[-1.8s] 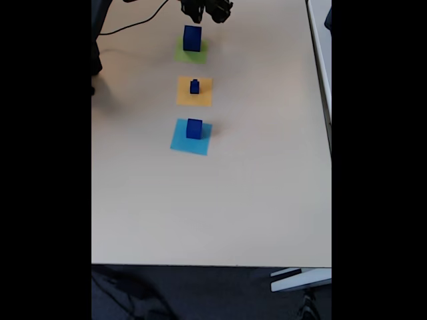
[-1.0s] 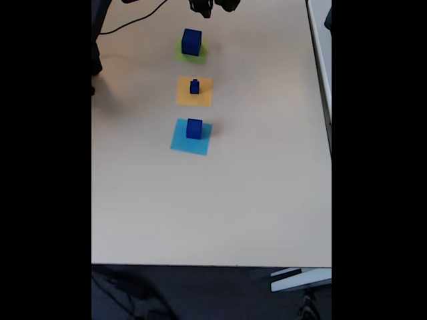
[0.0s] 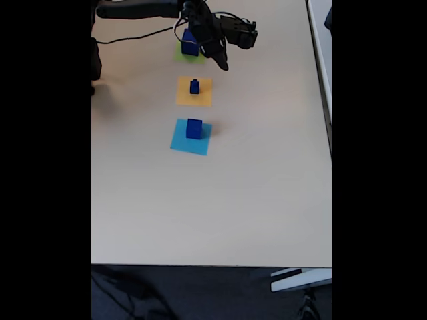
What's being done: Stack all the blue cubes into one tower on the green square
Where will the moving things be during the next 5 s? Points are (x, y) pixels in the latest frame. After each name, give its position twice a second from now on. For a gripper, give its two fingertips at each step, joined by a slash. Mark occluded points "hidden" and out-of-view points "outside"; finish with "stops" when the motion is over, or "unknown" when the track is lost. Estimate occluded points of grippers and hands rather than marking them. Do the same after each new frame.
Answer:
medium blue cube: (194, 129) (194, 129) (194, 129) (194, 129) (194, 129) (195, 129) (196, 123) (202, 75) (196, 44) (194, 35) (192, 32)
gripper: (228, 61)/(228, 67) (216, 88)/(215, 109) (199, 109)/(196, 130) (201, 119)/(199, 140) (201, 120)/(199, 140) (200, 123)/(199, 132) (200, 120)/(199, 128) (207, 73)/(206, 82) (201, 39)/(199, 47) (197, 31)/(194, 39) (197, 29)/(194, 37)

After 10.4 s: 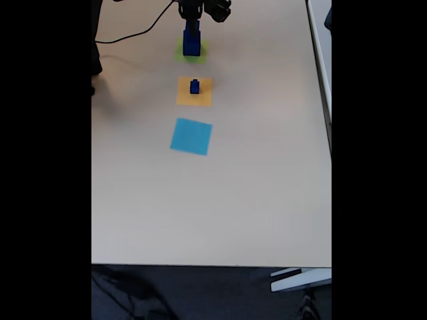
gripper: (197, 27)/(196, 35) (197, 27)/(196, 35) (197, 27)/(196, 35) (197, 27)/(196, 38) (218, 13)/(221, 28) (238, 30)/(243, 45) (216, 65)/(217, 77) (207, 69)/(208, 79) (205, 75)/(206, 84) (200, 72)/(202, 82) (197, 77)/(198, 86)

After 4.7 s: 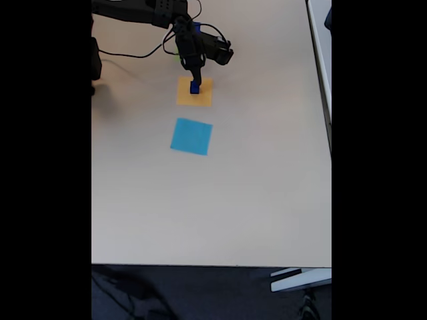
tiny blue cube: (195, 82) hidden hidden hidden (203, 81) (200, 92) (196, 110) (192, 128) hidden (191, 132) (191, 132)
gripper: (199, 73)/(200, 83) (197, 77)/(198, 86) (194, 81)/(196, 89) (194, 80)/(194, 82) (196, 80)/(196, 82) (203, 98)/(204, 99) (192, 121)/(192, 123) (191, 129)/(191, 131) (195, 121)/(194, 134) (213, 82)/(211, 95) (207, 70)/(204, 86)

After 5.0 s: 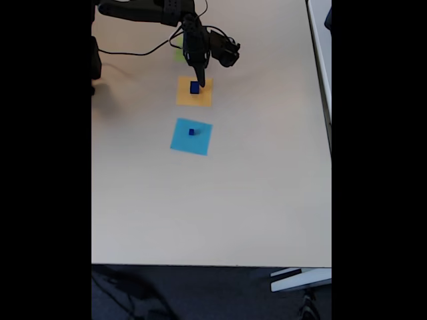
small blue cube: (195, 87) (195, 87) (195, 87) (195, 86) (204, 83) (213, 61) (208, 45) (203, 30) (200, 21) (198, 16) (196, 19)
gripper: (207, 70)/(204, 86) (201, 80)/(199, 95) (200, 83)/(199, 94) (196, 84)/(195, 92) (204, 82)/(204, 86) (214, 61)/(214, 66) (209, 44)/(209, 49) (204, 30)/(203, 35) (201, 19)/(200, 24) (200, 16)/(198, 21) (198, 18)/(197, 23)

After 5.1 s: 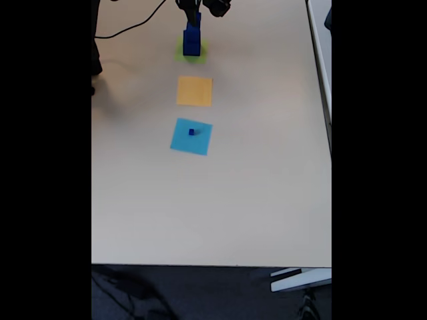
gripper: (198, 19)/(196, 23) (197, 21)/(196, 26) (196, 23)/(195, 28) (196, 24)/(195, 28) (196, 22)/(194, 31) (205, 8)/(203, 21) (220, 6)/(220, 21) (233, 25)/(234, 43) (223, 62)/(224, 78) (210, 89)/(210, 104) (205, 106)/(206, 121)

